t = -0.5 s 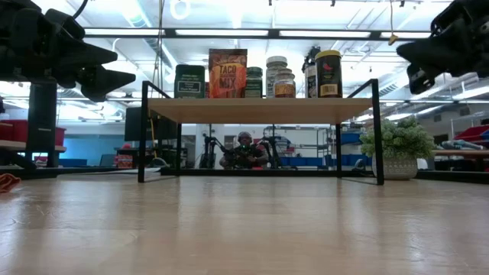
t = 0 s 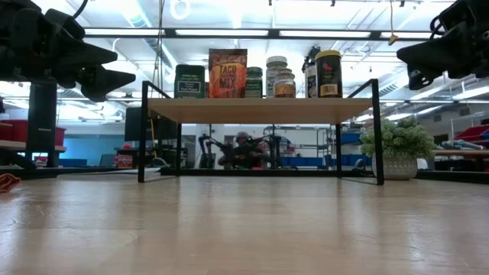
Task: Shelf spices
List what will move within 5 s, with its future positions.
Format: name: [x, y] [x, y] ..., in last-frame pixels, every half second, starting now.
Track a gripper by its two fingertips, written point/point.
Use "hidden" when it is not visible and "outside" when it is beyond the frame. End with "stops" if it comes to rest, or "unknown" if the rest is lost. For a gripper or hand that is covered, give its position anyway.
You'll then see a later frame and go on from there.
robot's right gripper: [397, 55]/[396, 55] [393, 71]/[392, 72] [398, 70]/[386, 84] [409, 92]/[388, 106] [414, 134]/[394, 141] [411, 131]/[391, 138] stops

